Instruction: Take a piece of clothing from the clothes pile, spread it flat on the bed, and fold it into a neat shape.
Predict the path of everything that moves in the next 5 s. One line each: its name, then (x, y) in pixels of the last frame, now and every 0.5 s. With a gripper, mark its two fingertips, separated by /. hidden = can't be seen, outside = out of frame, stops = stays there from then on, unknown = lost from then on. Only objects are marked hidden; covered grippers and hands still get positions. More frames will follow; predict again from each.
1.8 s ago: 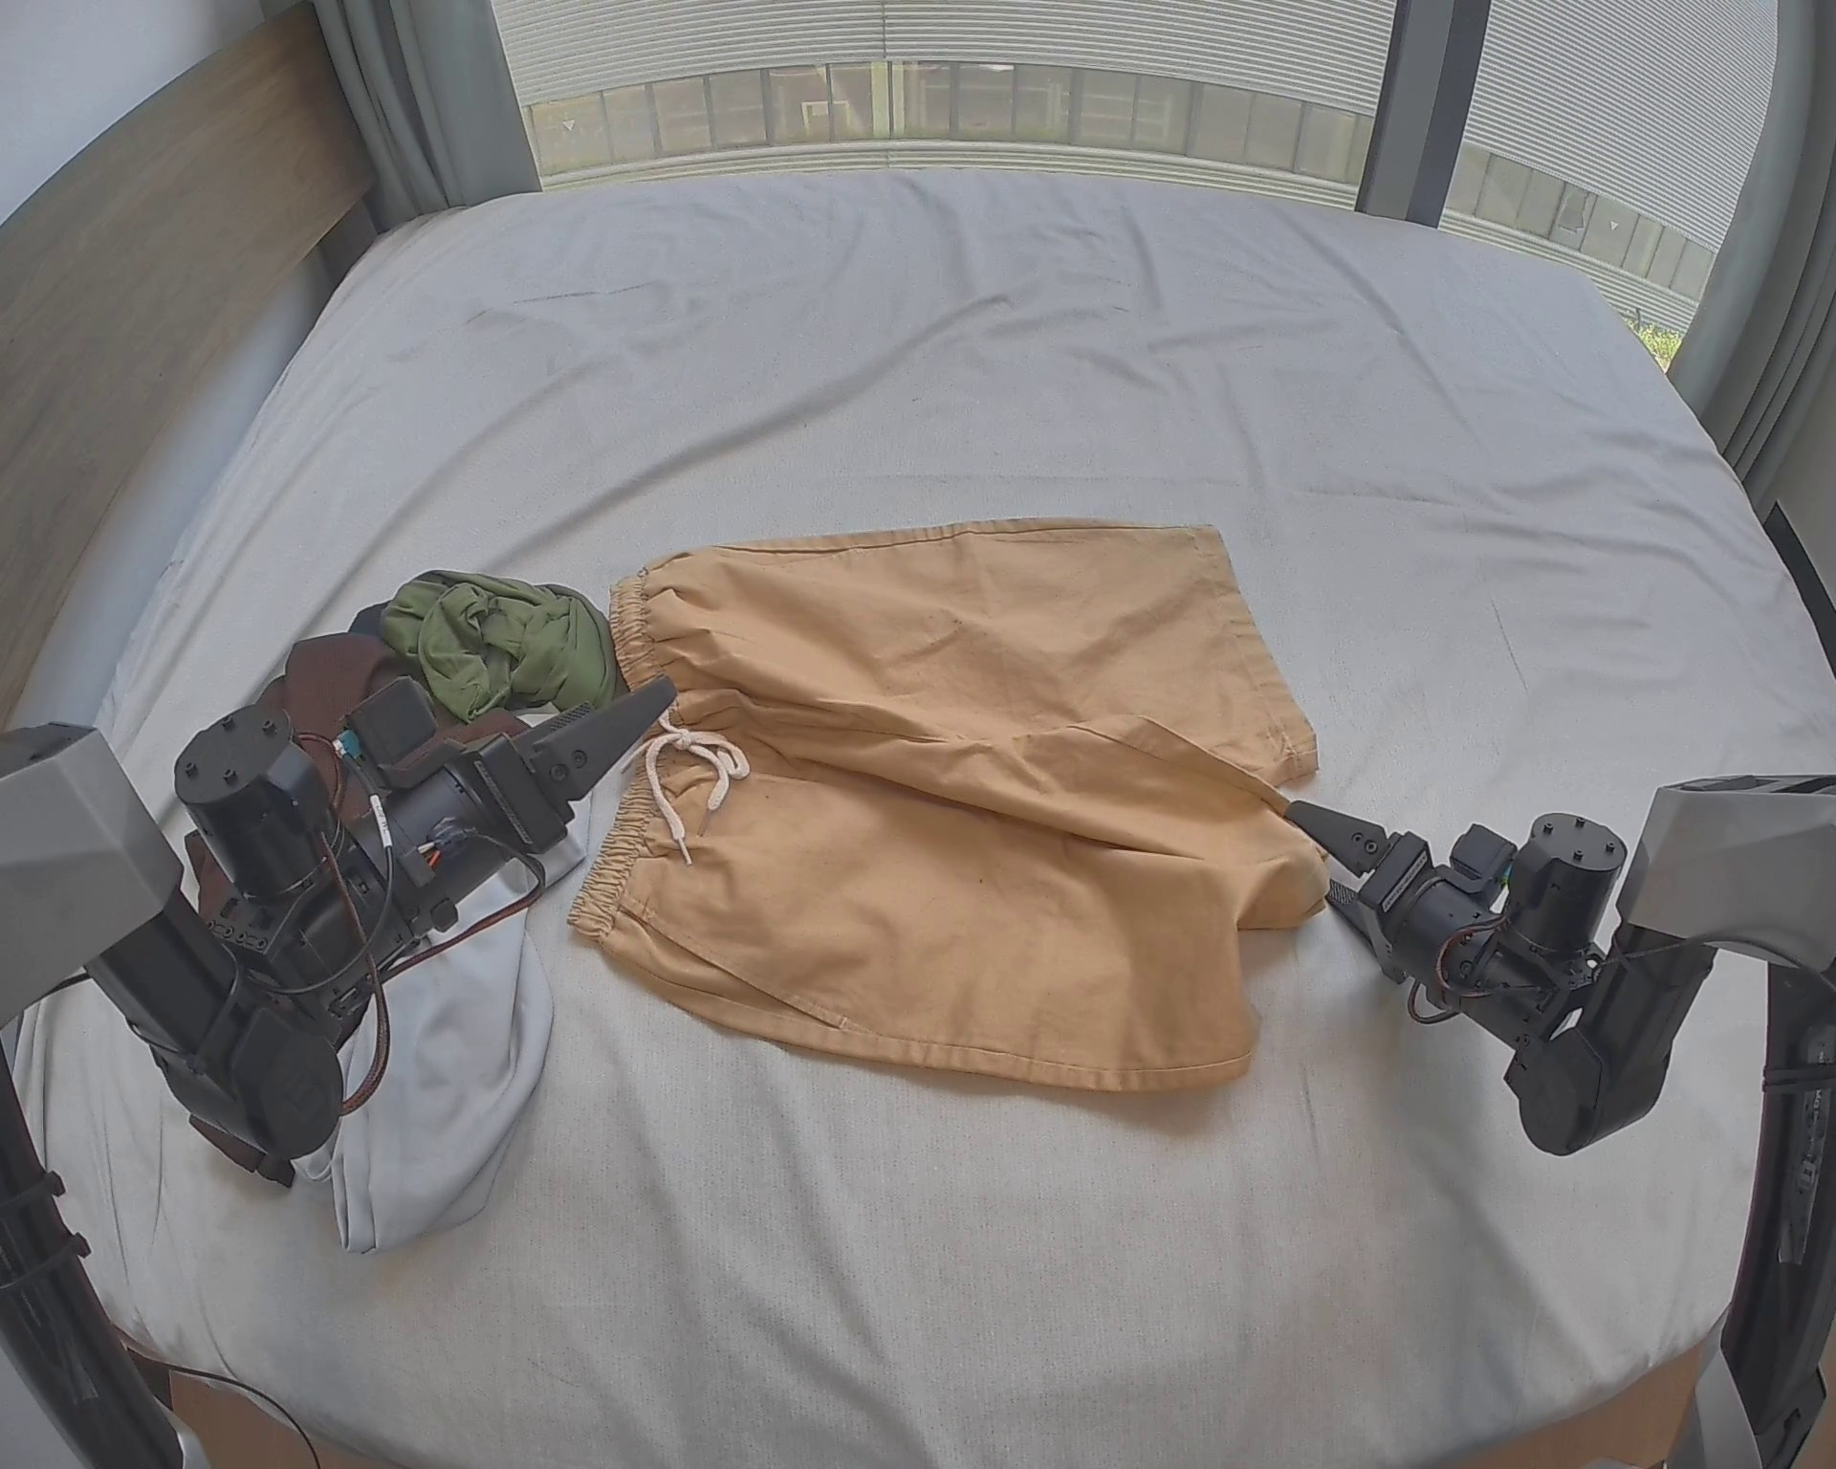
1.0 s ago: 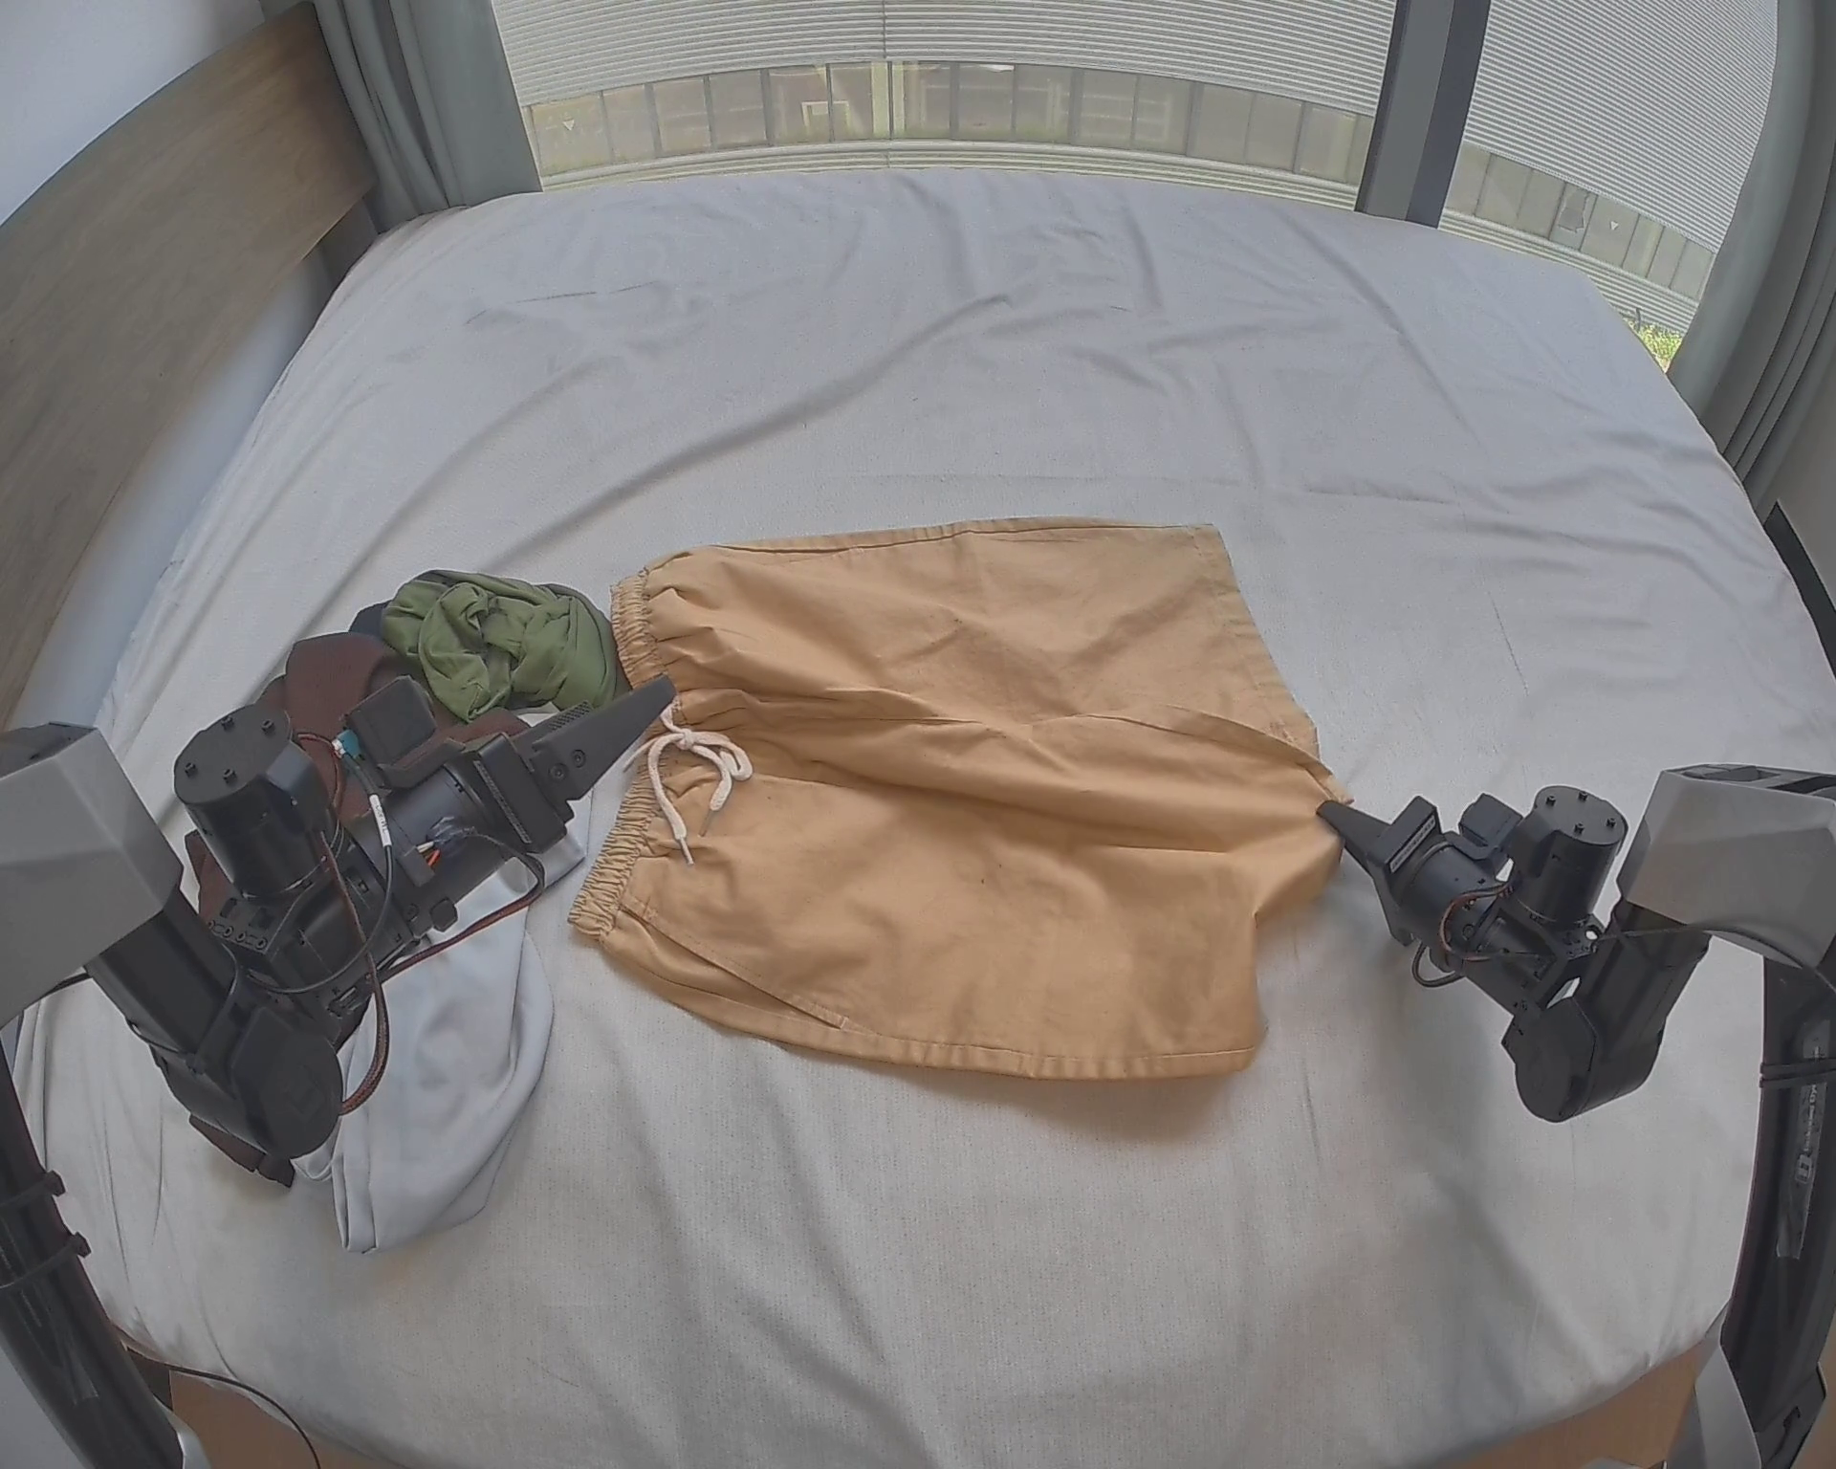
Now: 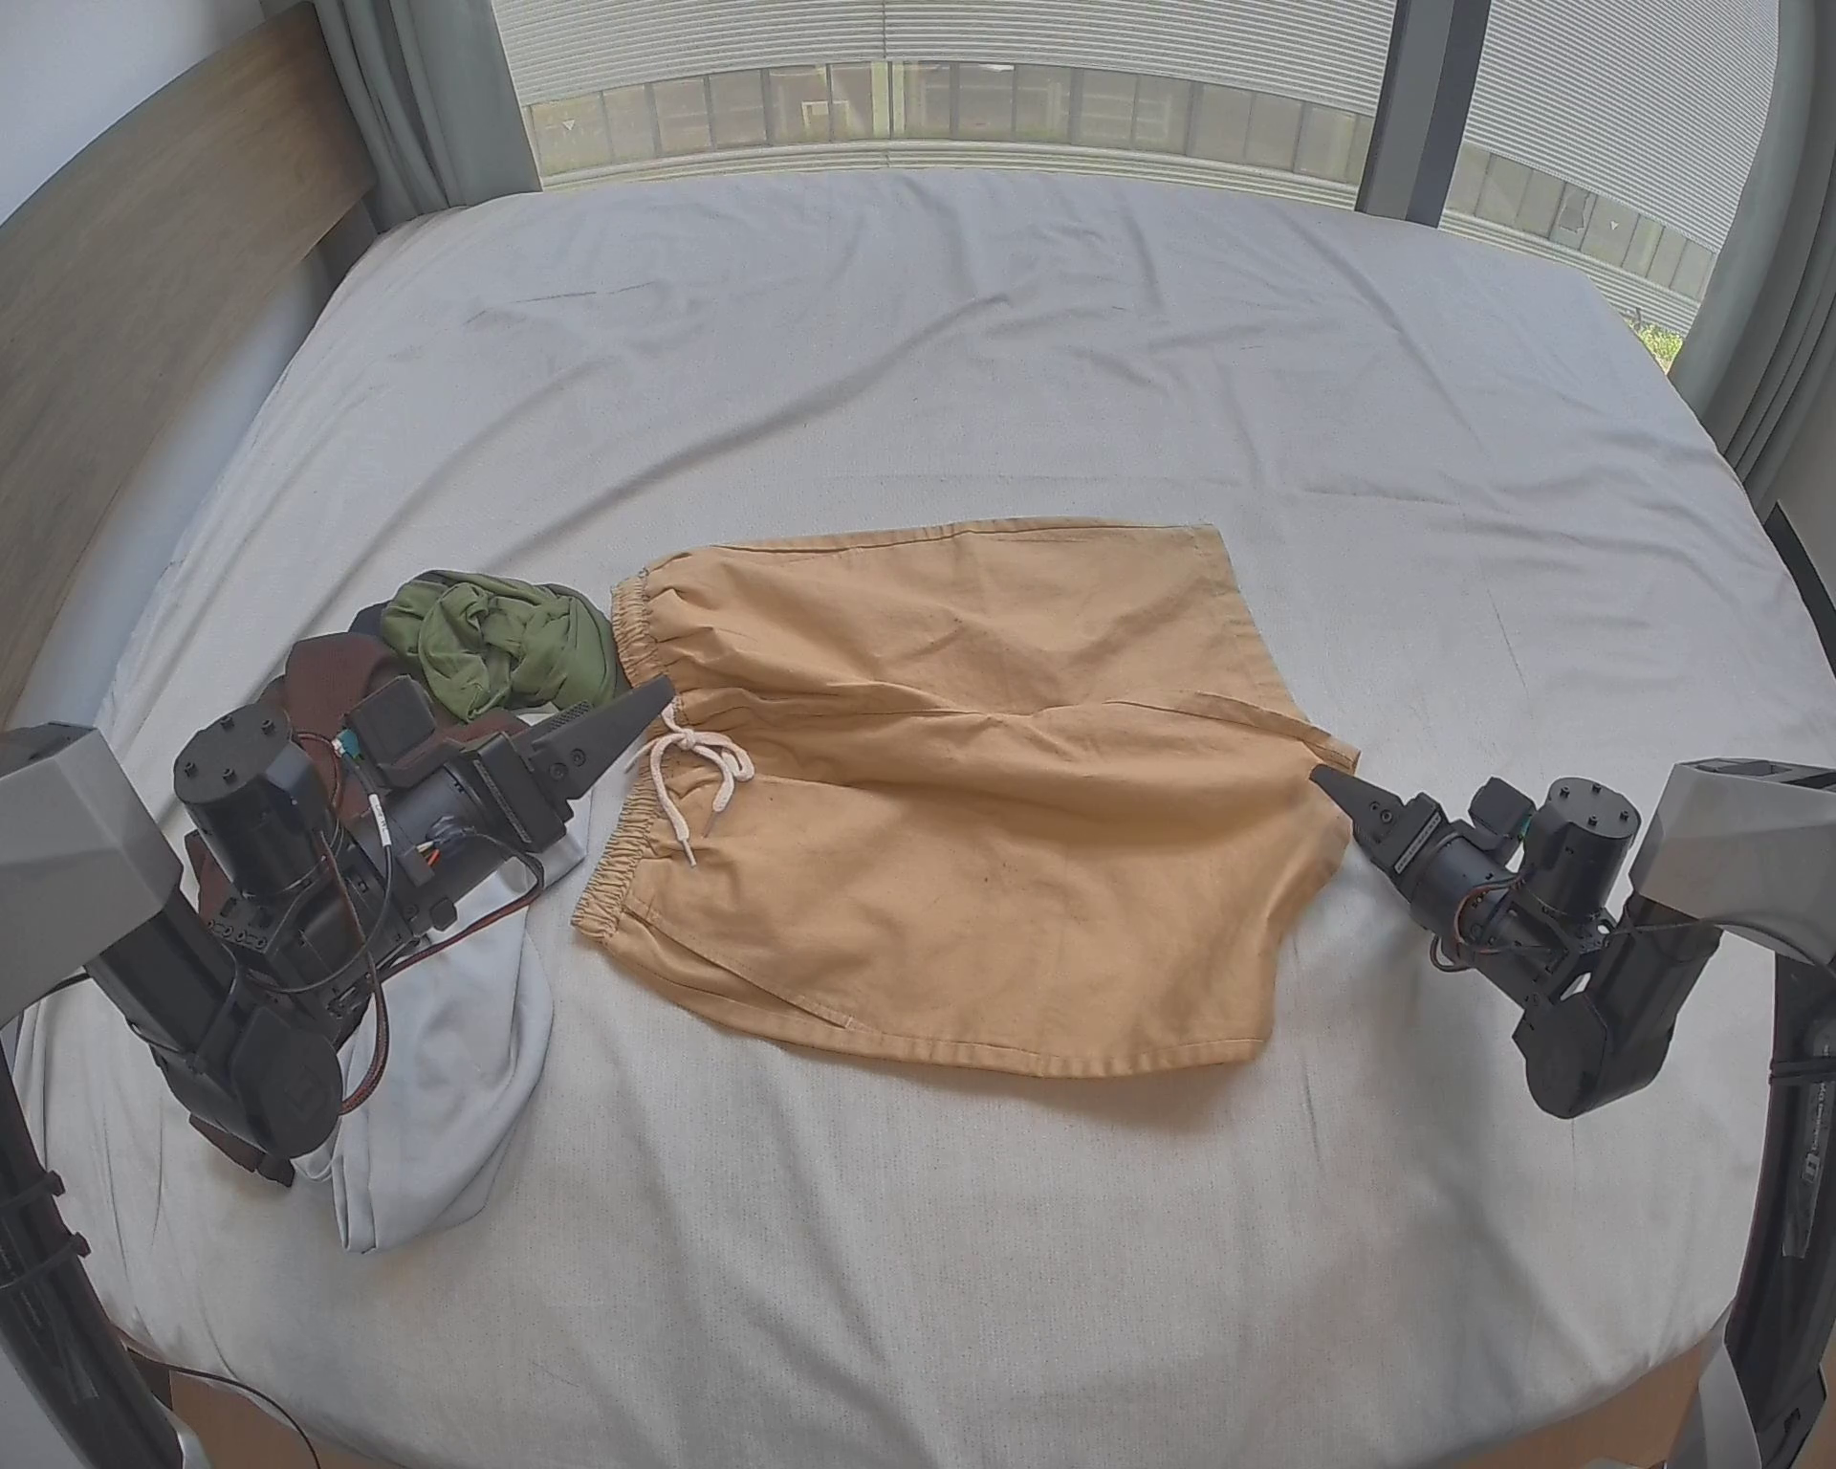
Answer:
robot's left gripper: (587, 707)/(663, 687) (587, 708)/(664, 687) (586, 707)/(663, 686) (586, 707)/(662, 686) (587, 716)/(663, 695) (556, 827)/(623, 808) (573, 916)/(641, 894) (571, 930)/(639, 902) (574, 926)/(636, 901) (602, 923)/(607, 921) (588, 930)/(593, 927)
robot's right gripper: (1323, 765)/(1359, 814) (1284, 840)/(1335, 897) (1210, 856)/(1262, 905) (1246, 850)/(1290, 900) (1419, 833)/(1445, 888) (1327, 875)/(1365, 881) (1319, 903)/(1364, 900) (1313, 916)/(1360, 915) (1313, 918)/(1360, 918) (1313, 936)/(1361, 935) (1306, 1029)/(1365, 1021)

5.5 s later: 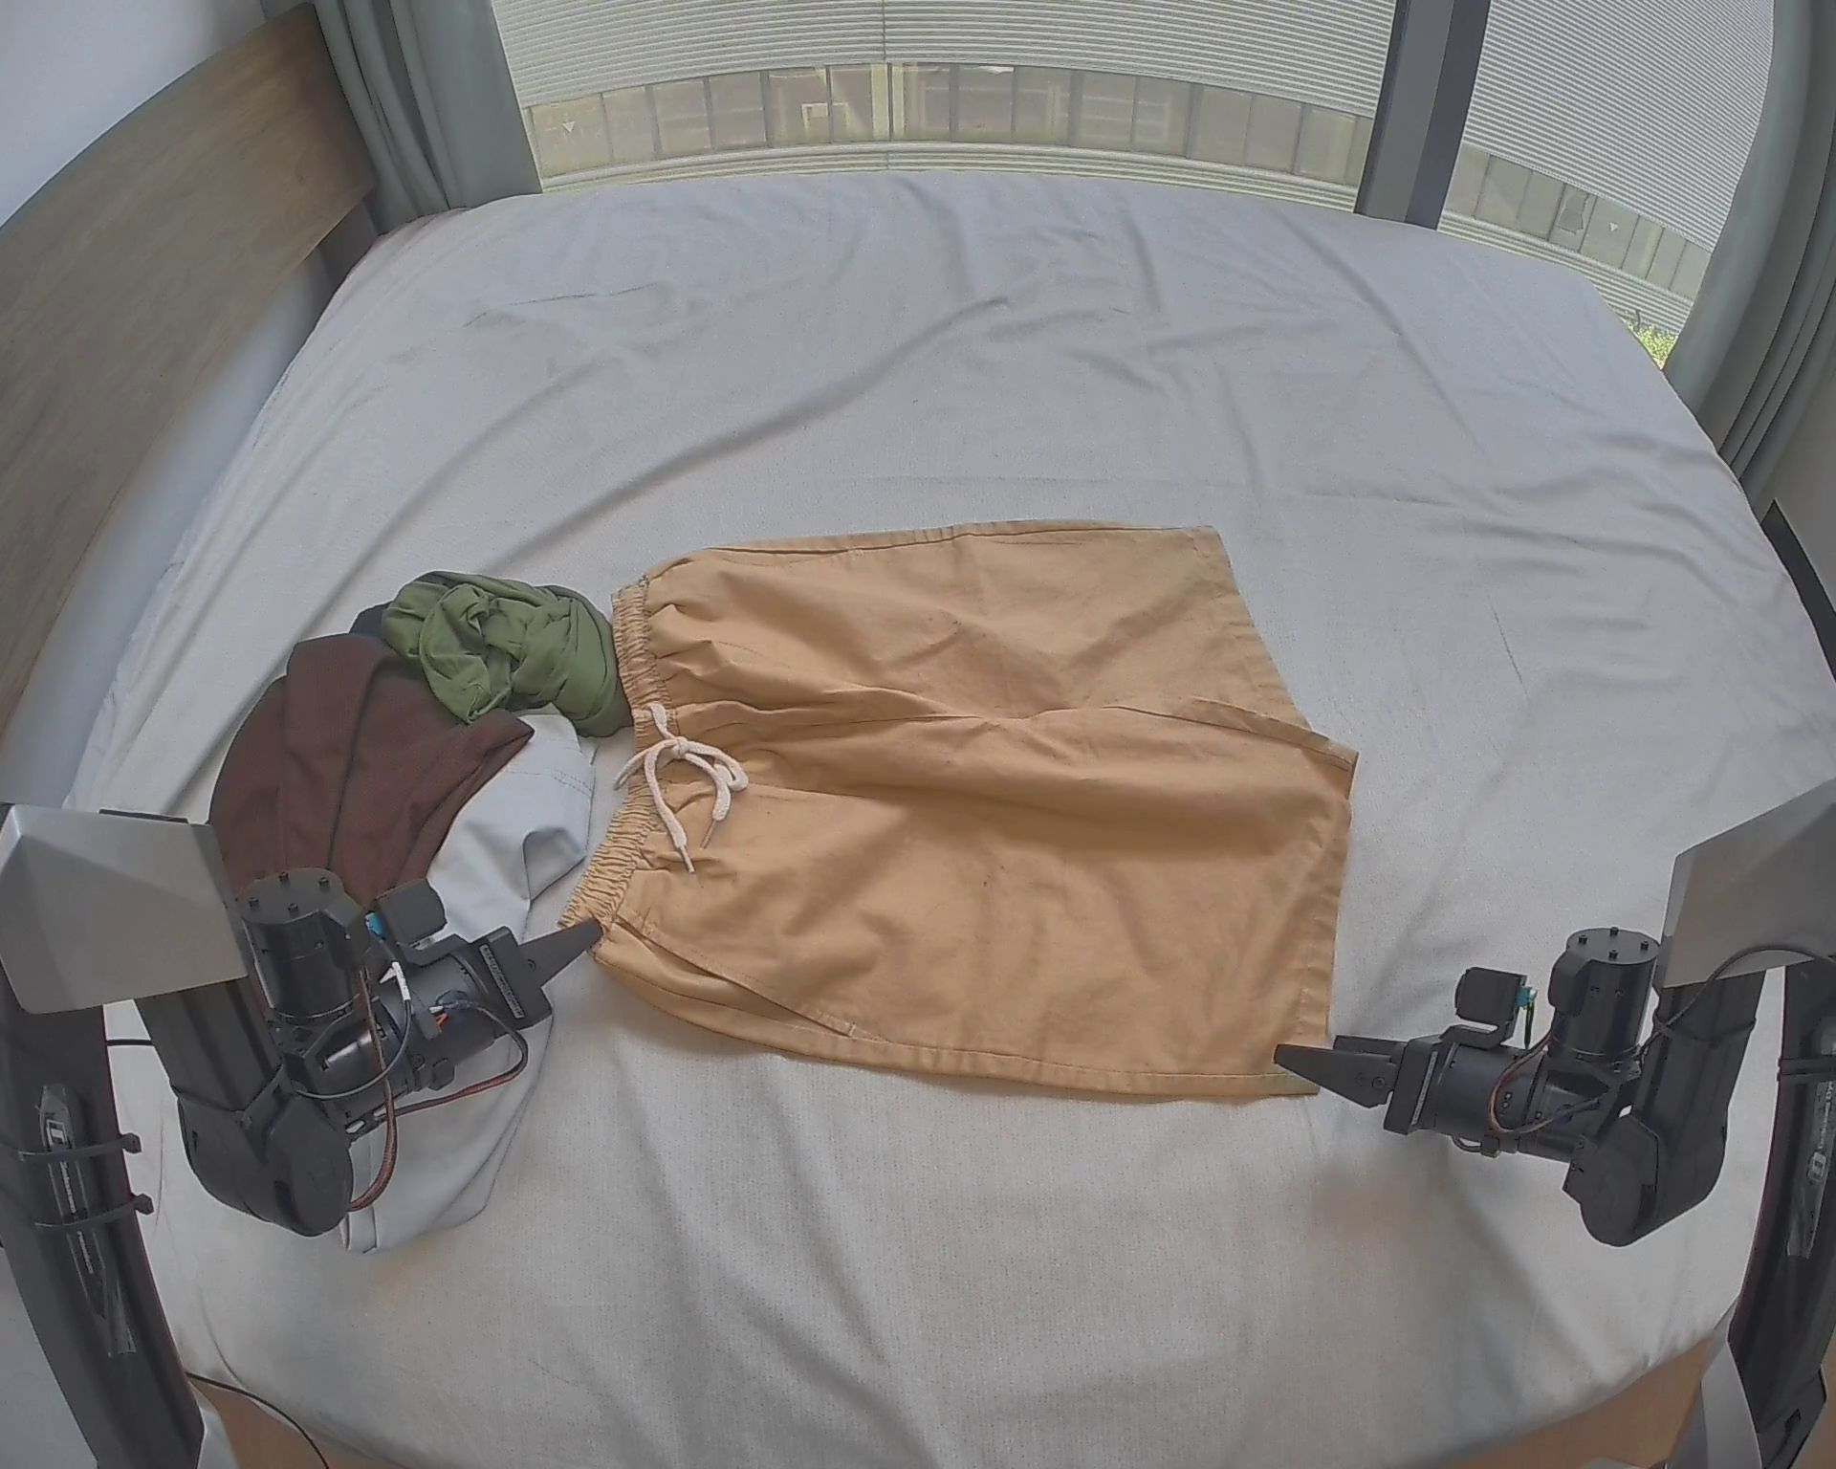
tan drawstring shorts: (978, 809) (978, 809) (978, 809) (977, 813) (976, 818) (978, 840) (980, 879) (981, 917) (981, 924) (980, 899) (973, 832)
robot's left gripper: (591, 929)/(596, 927) (590, 927)/(595, 925) (588, 926)/(593, 924) (588, 929)/(593, 927) (591, 952)/(596, 950) (594, 1044)/(598, 1042) (584, 1111)/(590, 1111) (586, 1191)/(591, 1192) (588, 1203)/(593, 1204) (589, 1069)/(594, 1069) (574, 921)/(579, 920)
robot's right gripper: (1278, 1062)/(1337, 1055) (1249, 1083)/(1309, 1073) (1245, 1078)/(1301, 1069) (1283, 1059)/(1287, 1059) (1299, 1050)/(1302, 1050) (1309, 1085)/(1313, 1085) (1325, 1146)/(1329, 1144) (1335, 1203)/(1339, 1200) (1335, 1192)/(1340, 1189) (1330, 1073)/(1334, 1071) (1352, 896)/(1355, 896)

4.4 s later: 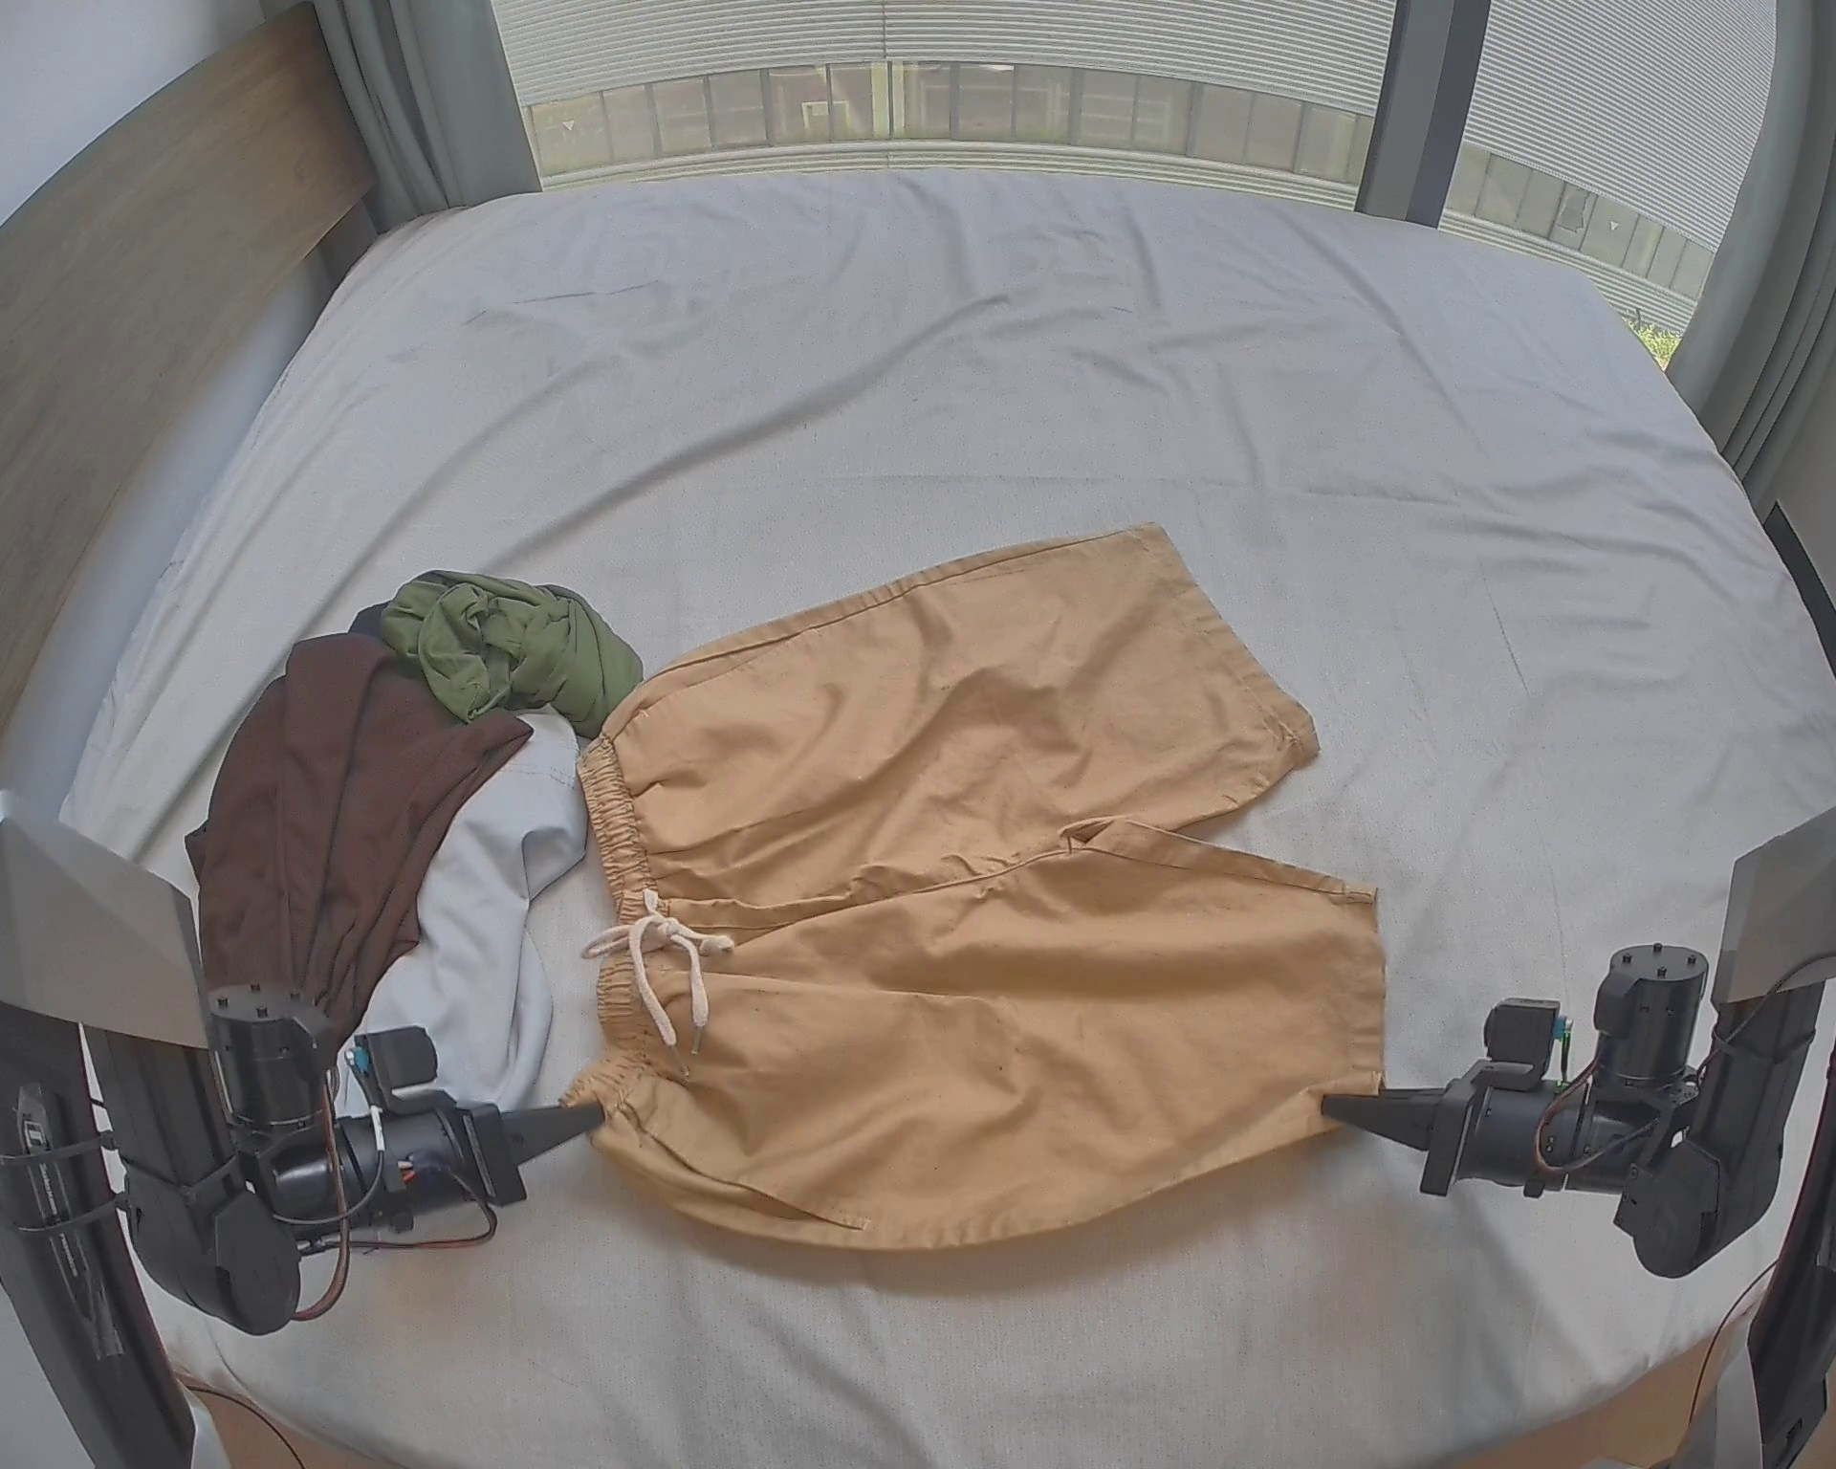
tan drawstring shorts: (981, 912) (974, 845) (982, 808) (993, 778) (1001, 754) (994, 736) (988, 725) (982, 721) (972, 723) (956, 729) (950, 732)
robot's left gripper: (592, 1115)/(597, 1115) (576, 938)/(580, 937) (581, 870)/(586, 868) (571, 810)/(576, 807) (573, 785)/(578, 781) (564, 745)/(568, 740) (565, 744)/(570, 740) (572, 743)/(577, 738) (561, 742)/(575, 729) (489, 726)/(553, 657) (524, 740)/(589, 675)
robot's right gripper: (1329, 1100)/(1333, 1097) (1348, 930)/(1351, 929) (1366, 760)/(1368, 760) (1355, 649)/(1358, 650) (1343, 580)/(1346, 581) (1324, 514)/(1327, 516) (1291, 473)/(1294, 475) (1266, 461)/(1270, 463) (1238, 439)/(1269, 456) (1203, 460)/(1271, 492) (1221, 618)/(1293, 648)

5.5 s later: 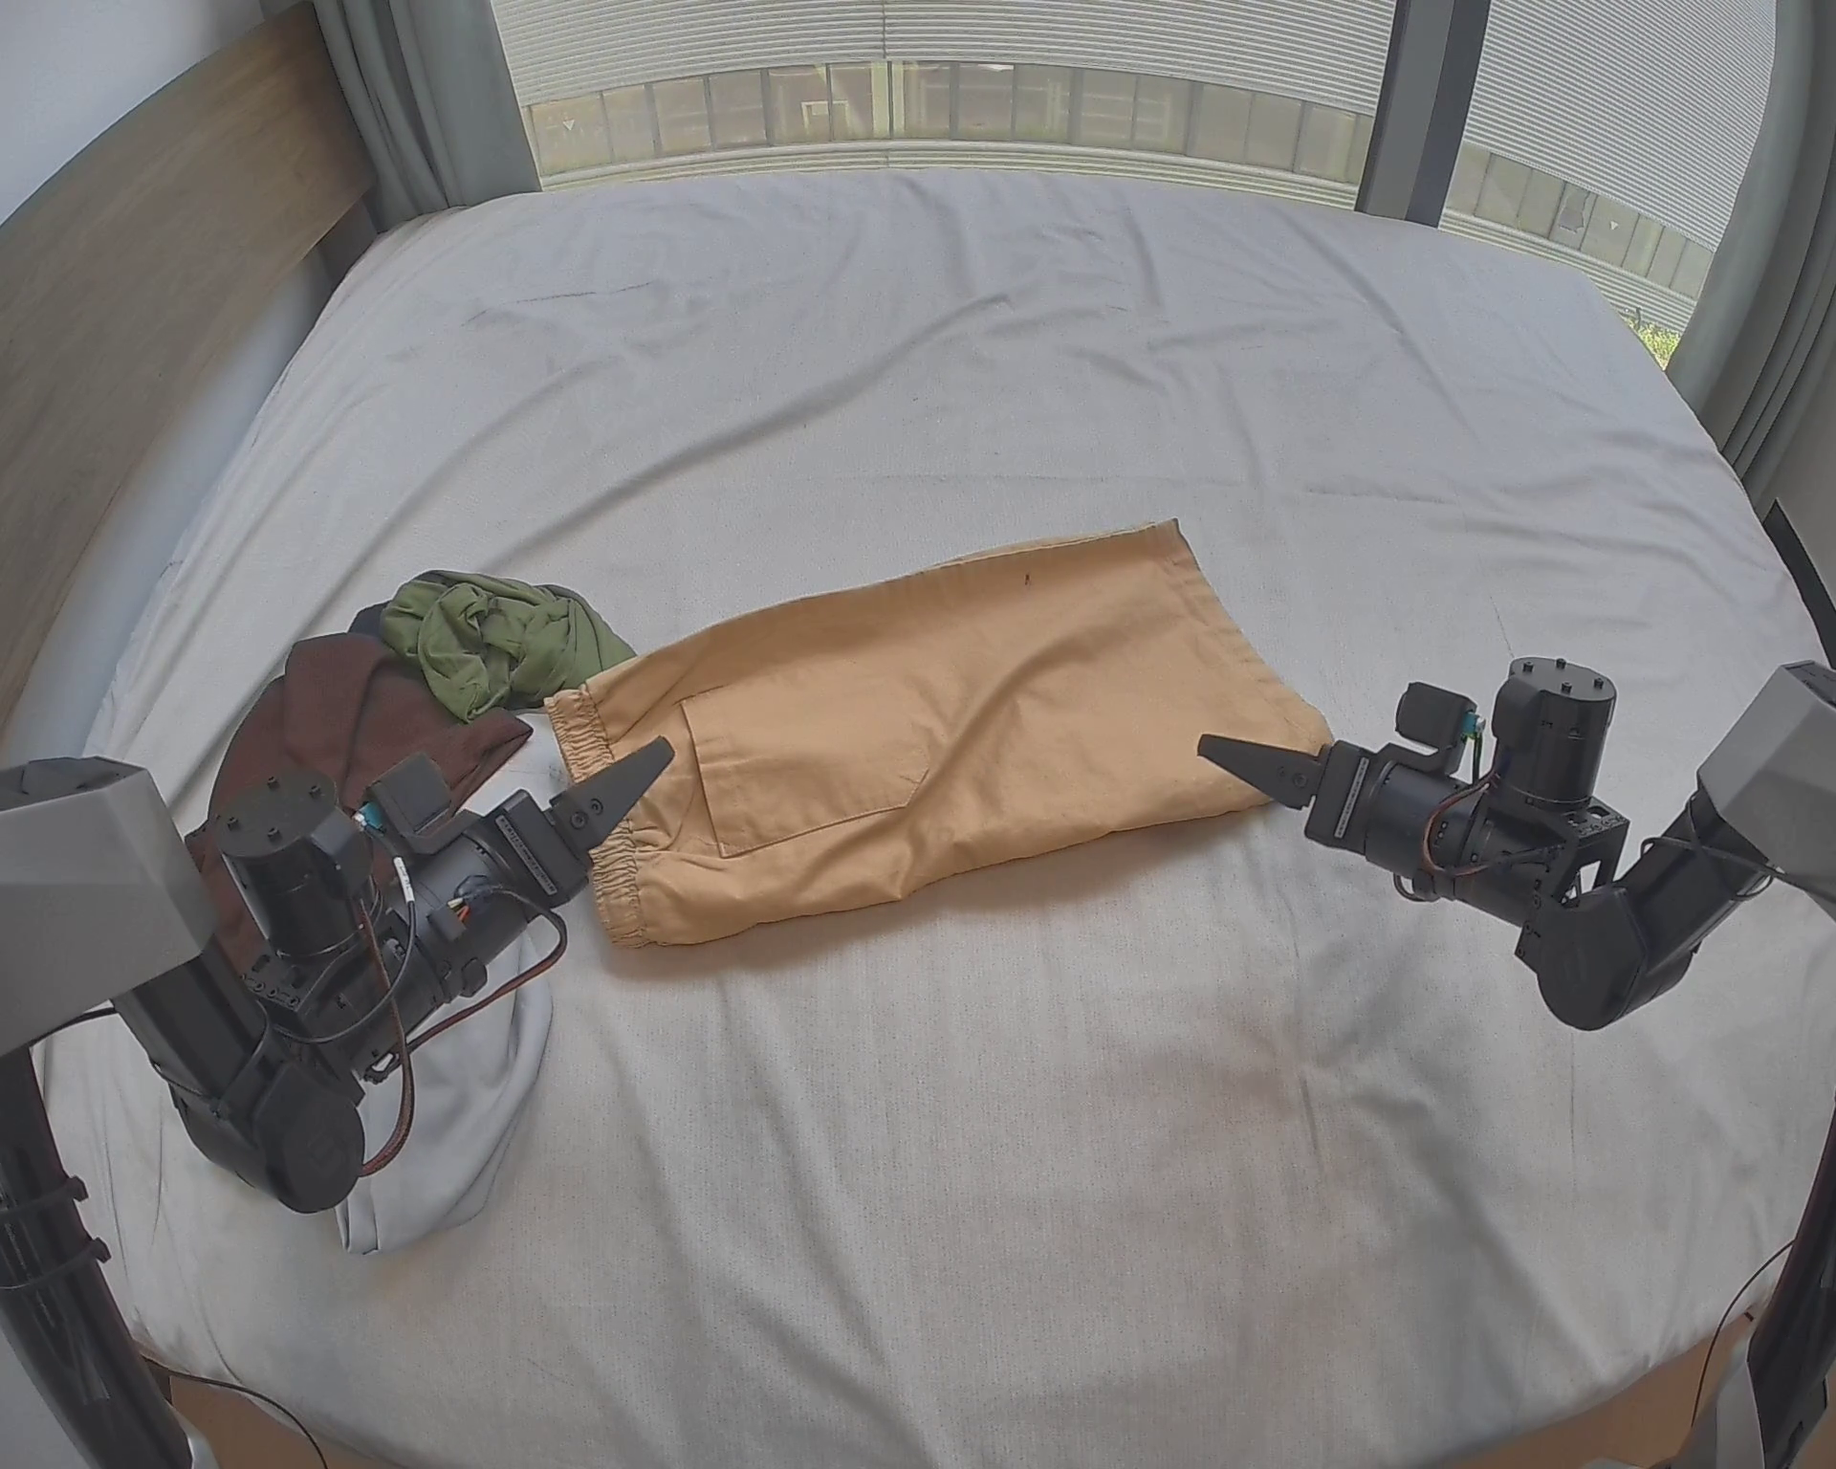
tan drawstring shorts: (950, 732) (950, 732) (950, 732) (950, 732) (950, 732) (954, 737) (983, 782) (1048, 893) (1079, 950) (1087, 969) (1087, 970)
robot's left gripper: (583, 796)/(663, 749) (595, 812)/(677, 767) (595, 816)/(678, 771) (595, 817)/(678, 773) (598, 824)/(681, 780) (595, 821)/(678, 777) (590, 815)/(672, 770) (592, 817)/(673, 772) (612, 849)/(695, 806) (621, 858)/(705, 817) (650, 917)/(739, 881)
robot's right gripper: (1207, 734)/(1282, 757) (1163, 806)/(1245, 827) (1144, 784)/(1221, 812) (1094, 757)/(1166, 790) (1064, 750)/(1137, 781) (1102, 769)/(1107, 772) (1142, 816)/(1148, 817) (1239, 944)/(1246, 944) (1271, 1025)/(1277, 1024) (1239, 1080)/(1316, 1065) (1114, 1247)/(1211, 1186)

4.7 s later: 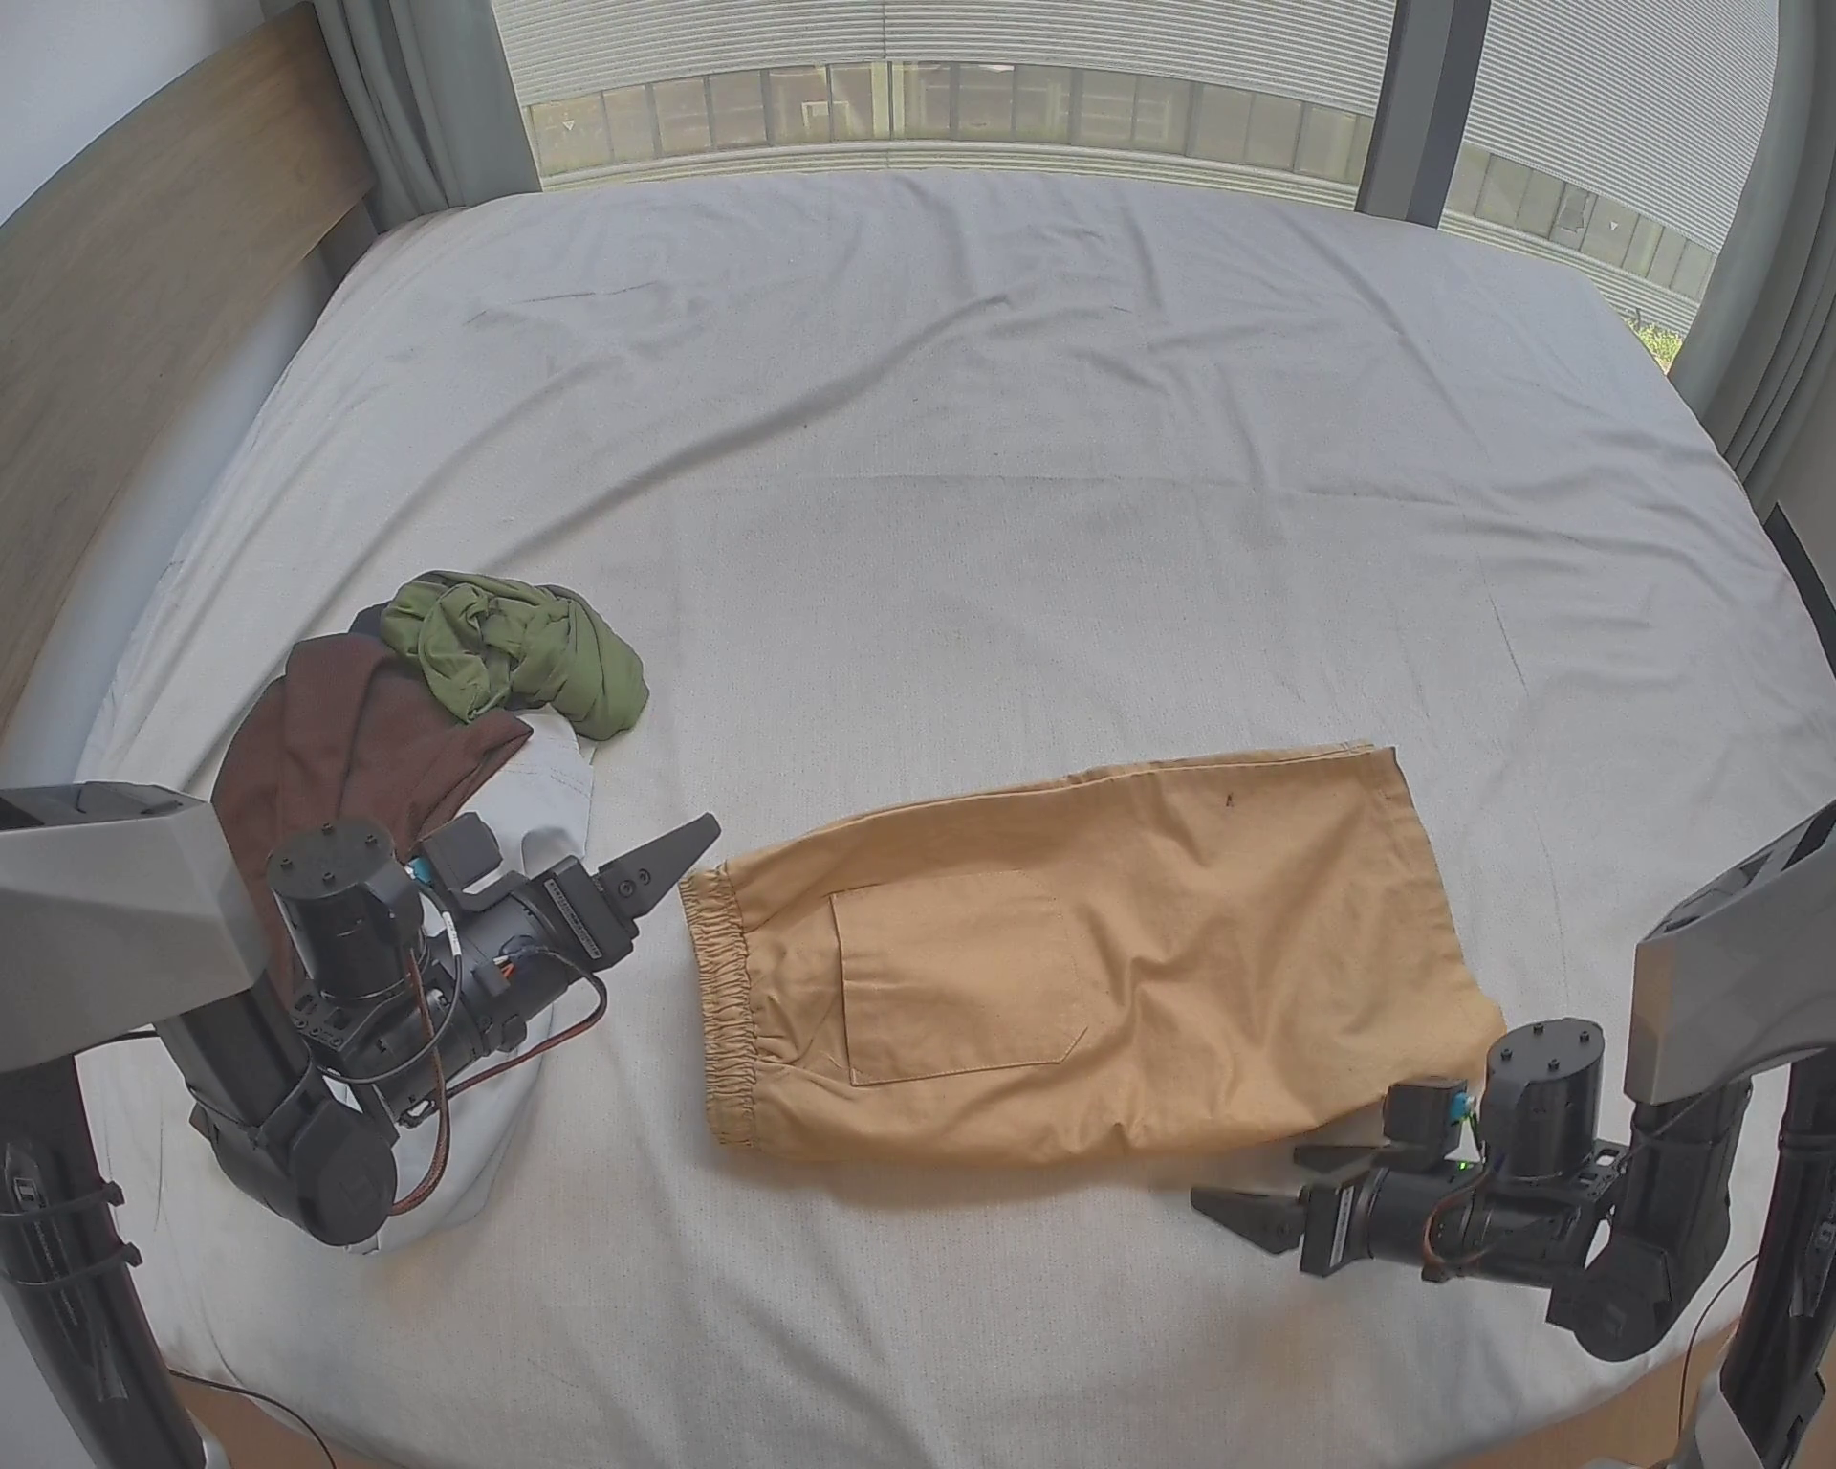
tan drawstring shorts: (1087, 970) (1087, 970) (1087, 970) (1087, 970) (1087, 968) (1060, 962) (983, 958) (915, 970) (886, 973) (912, 973) (967, 965)
robot's left gripper: (625, 867)/(710, 825) (658, 957)/(749, 923) (706, 1054)/(802, 1030) (771, 1055)/(853, 1003) (783, 1019)/(854, 953) (772, 984)/(783, 977) (676, 950)/(685, 942) (604, 959)/(613, 951) (565, 963)/(572, 954) (626, 927)/(633, 920) (742, 923)/(751, 917)
robot's right gripper: (1202, 1180)/(1302, 1144) (1063, 1202)/(1159, 1132) (1062, 1087)/(1158, 1023) (1081, 1046)/(1177, 987) (1082, 1044)/(1178, 985) (1096, 1032)/(1191, 977) (1104, 1026)/(1199, 972) (1108, 1021)/(1203, 972) (1109, 1023)/(1204, 975) (1149, 1002)/(1241, 952) (1193, 967)/(1283, 919)

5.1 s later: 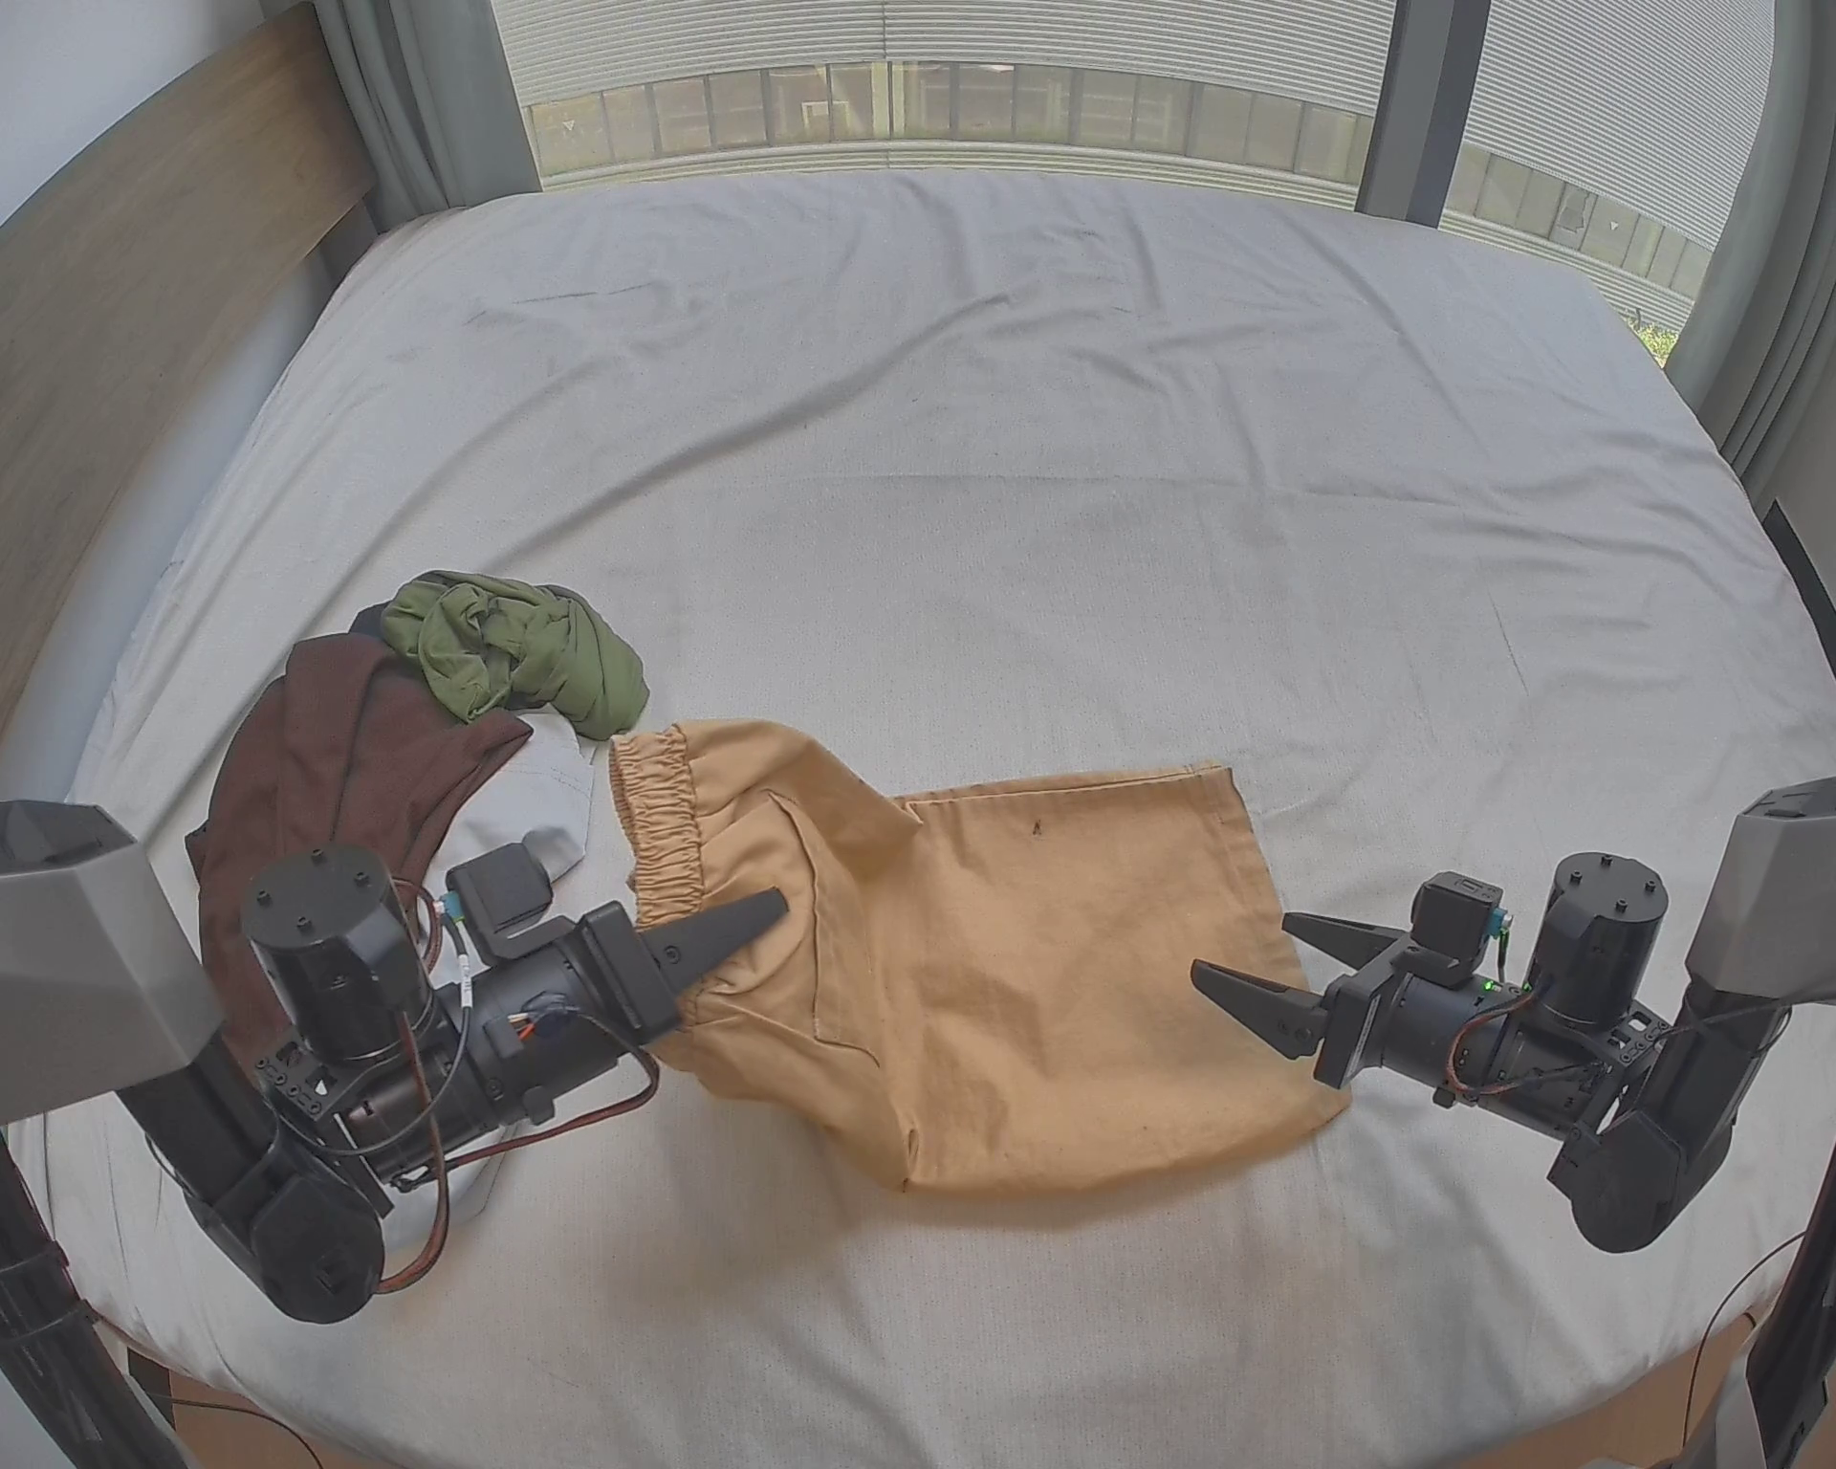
tan drawstring shorts: (978, 964) (1033, 961) (1072, 961) (1091, 963) (1097, 966) (1101, 971) (1109, 976) stops
robot's left gripper: (766, 908)/(776, 902) (894, 895)/(905, 889) (1001, 899)/(1014, 894) (1093, 901)/(1105, 896) (1133, 928)/(1146, 924) (1106, 906)/(1206, 869) (1152, 923)/(1262, 893) (1061, 888)/(1169, 854) (840, 880)/(923, 842) (641, 931)/(720, 959) (641, 1001)/(722, 1057)
robot's right gripper: (1200, 960)/(1290, 914) (1245, 928)/(1331, 887) (1263, 913)/(1348, 875) (1278, 891)/(1362, 857) (1289, 879)/(1372, 848) (1293, 877)/(1377, 847) (1298, 877)/(1381, 848) (1300, 881)/(1383, 852) (1274, 905)/(1356, 871) (1230, 999)/(1317, 958) (1264, 1046)/(1352, 1007)

